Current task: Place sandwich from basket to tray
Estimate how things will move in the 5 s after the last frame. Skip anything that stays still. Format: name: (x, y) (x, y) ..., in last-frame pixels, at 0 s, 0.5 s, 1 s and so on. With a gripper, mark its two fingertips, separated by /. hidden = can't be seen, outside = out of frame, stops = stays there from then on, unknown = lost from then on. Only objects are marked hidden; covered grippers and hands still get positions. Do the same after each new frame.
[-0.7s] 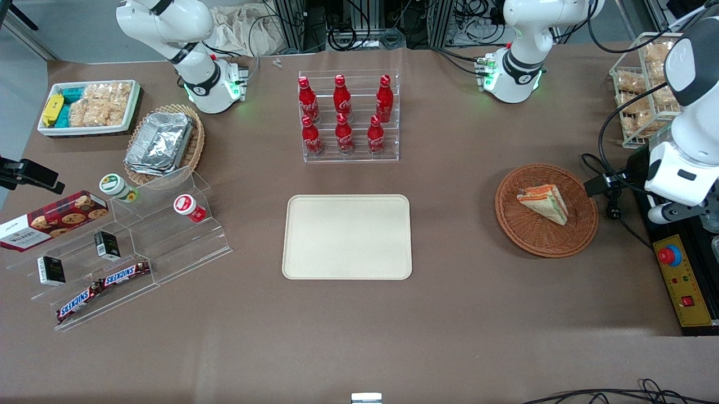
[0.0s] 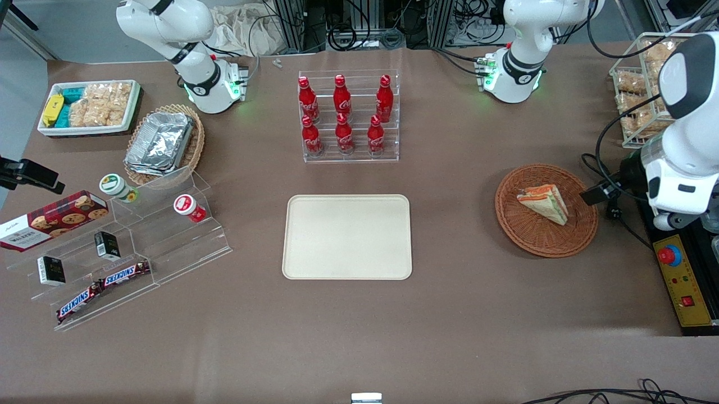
triangular wrapped sandwich: (544, 203) (544, 203) (544, 203) (544, 203) (544, 203) (544, 203) (543, 205) (540, 209) (531, 216) hidden hidden
gripper: (588, 206)/(619, 183) (567, 228)/(579, 196) (557, 231)/(561, 200) (557, 219)/(561, 189) (559, 211)/(561, 181) (552, 210)/(554, 180) (548, 211)/(549, 190) (557, 211)/(558, 200) (534, 215)/(538, 208) (405, 235)/(412, 232) (384, 236)/(390, 235)

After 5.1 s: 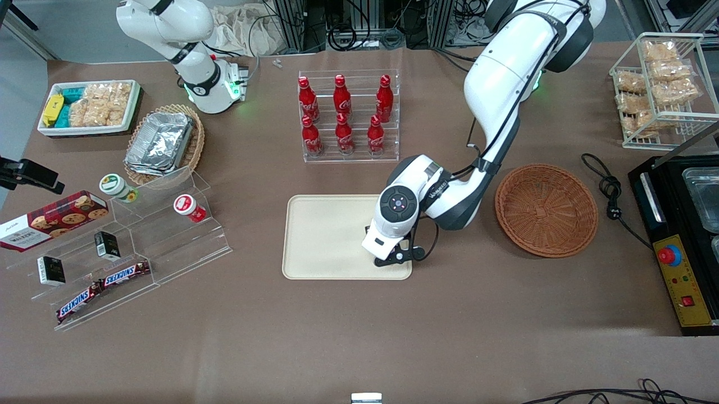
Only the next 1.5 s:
gripper: (385, 237)/(390, 235) (376, 249)/(403, 242) (444, 243)/(481, 231) (529, 198)/(569, 192)

